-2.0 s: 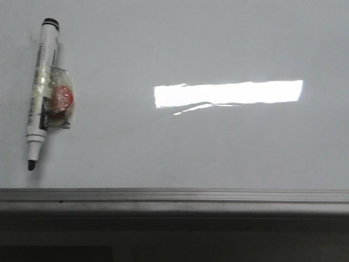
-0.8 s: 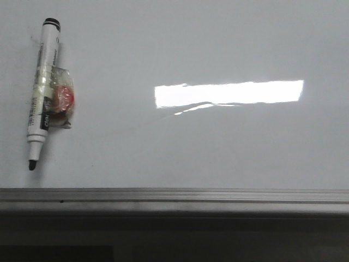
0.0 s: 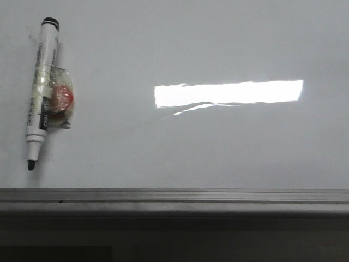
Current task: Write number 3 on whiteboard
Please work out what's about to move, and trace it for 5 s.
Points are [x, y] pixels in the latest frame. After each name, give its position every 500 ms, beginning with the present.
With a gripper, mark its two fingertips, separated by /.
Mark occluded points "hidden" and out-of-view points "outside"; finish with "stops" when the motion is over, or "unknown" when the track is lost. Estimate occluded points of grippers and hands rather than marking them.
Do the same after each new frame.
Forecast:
white marker with taped red magnet: [46, 93] [46, 93] [46, 93] [48, 92] [51, 92] [61, 93] [97, 99] [125, 95] [135, 101] [141, 99] hidden
left gripper: outside outside outside outside outside [74, 120]/[62, 114] [95, 136]/[83, 125] [113, 139]/[100, 118] [120, 148]/[106, 121] [120, 144]/[105, 110] [50, 82]/[31, 49]
right gripper: outside outside outside outside outside outside outside [244, 57]/[274, 59] [131, 87]/[158, 84] [128, 99]/[150, 96] outside

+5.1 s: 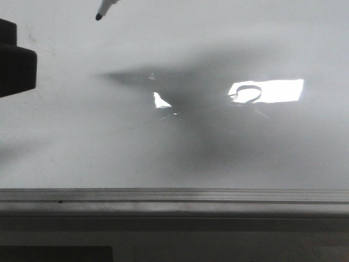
white marker with taped red magnet: hidden [149, 4] [173, 23] [172, 63] [104, 49] [59, 43] [61, 42] [58, 40] [46, 37] [38, 51] [29, 65]
left gripper: [36, 70]/[16, 37] [35, 71]/[16, 39] [35, 71]/[16, 39] [35, 71]/[16, 39] [42, 86]/[22, 52] [60, 103]/[37, 67] [60, 100]/[38, 65] [57, 96]/[37, 67] [54, 94]/[33, 73] [50, 99]/[32, 91] [45, 104]/[30, 109]
right gripper: outside outside [168, 0]/[189, 1] [161, 44]/[184, 43] [87, 21]/[121, 23] [42, 11]/[80, 13] [43, 11]/[82, 13] [40, 9]/[78, 11] [31, 3]/[68, 5] outside outside

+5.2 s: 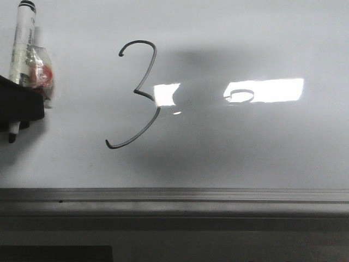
left gripper: [44, 106]/[29, 116] [39, 93]/[27, 104] outside outside outside outside outside outside outside outside outside

